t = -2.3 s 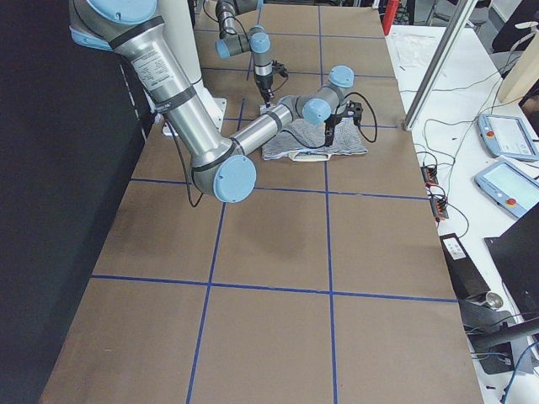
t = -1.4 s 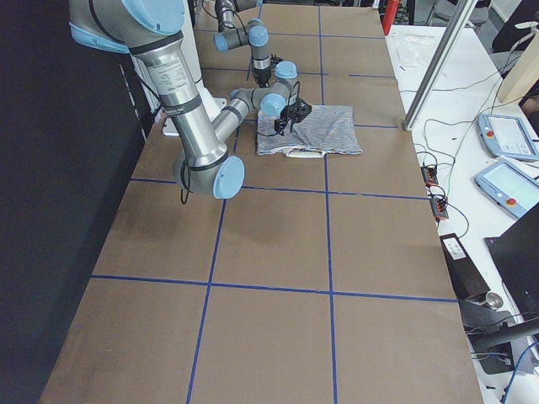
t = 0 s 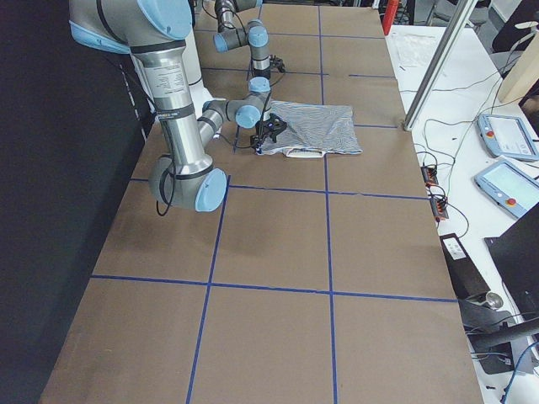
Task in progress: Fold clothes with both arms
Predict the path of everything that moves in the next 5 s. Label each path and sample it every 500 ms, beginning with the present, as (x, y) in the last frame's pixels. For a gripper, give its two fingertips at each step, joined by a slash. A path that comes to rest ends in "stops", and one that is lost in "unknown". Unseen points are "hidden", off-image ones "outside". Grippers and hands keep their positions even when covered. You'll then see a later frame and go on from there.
striped shirt: (308, 130) (309, 130) (309, 130) (309, 130) (308, 129) (308, 129) (303, 127) (292, 123) (291, 120) (291, 118) (297, 117)
robot's left gripper: (266, 102)/(266, 102) (266, 102)/(266, 102) (266, 102)/(266, 102) (265, 101)/(266, 102) (266, 101)/(266, 102) (266, 101)/(266, 102) (259, 98)/(259, 98) (239, 94)/(239, 94) (238, 92)/(238, 93) (258, 86)/(258, 86) (274, 80)/(274, 80)
robot's right gripper: (274, 143)/(260, 153) (275, 142)/(264, 153) (275, 144)/(264, 156) (275, 145)/(265, 155) (271, 149)/(269, 152) (271, 149)/(270, 149) (270, 144)/(269, 145) (257, 136)/(257, 137) (255, 129)/(254, 130) (279, 120)/(279, 121) (300, 115)/(300, 116)

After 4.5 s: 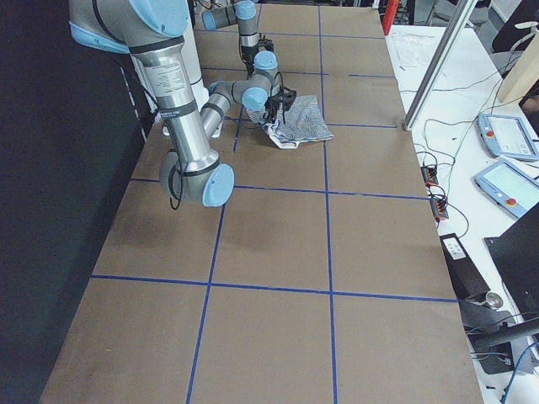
striped shirt: (291, 118) (297, 117) (302, 117) (304, 119) stops
robot's left gripper: (258, 86)/(258, 86) (274, 80)/(274, 80) (286, 84)/(287, 84) (305, 86)/(305, 87) (326, 80)/(331, 87) (320, 75)/(327, 83) (295, 90)/(303, 97) (294, 103)/(303, 110) (297, 110)/(306, 116) (300, 114)/(309, 121) (308, 115)/(318, 121)
robot's right gripper: (279, 120)/(279, 121) (301, 115)/(300, 116) (313, 117)/(313, 118) (320, 123)/(319, 123) (343, 124)/(337, 132) (352, 122)/(344, 137) (352, 130)/(347, 146) (353, 132)/(348, 148) (352, 134)/(347, 150) stops

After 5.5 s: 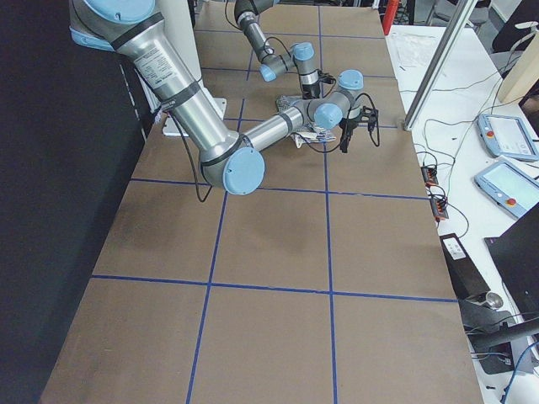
robot's left gripper: (316, 115)/(327, 120) (327, 115)/(338, 118) (341, 105)/(351, 108) (345, 67)/(352, 72) (348, 22)/(348, 30) outside/(339, 4) outside outside/(321, 2) outside/(315, 3) outside/(310, 4) outside/(308, 3)
robot's right gripper: (349, 136)/(344, 152) (345, 139)/(340, 156) (345, 143)/(341, 160) (349, 163)/(347, 183) (340, 211)/(342, 236) (320, 250)/(322, 279) (315, 257)/(316, 287) (316, 249)/(318, 279) (311, 243)/(310, 272) (307, 254)/(306, 283) (303, 256)/(302, 286)

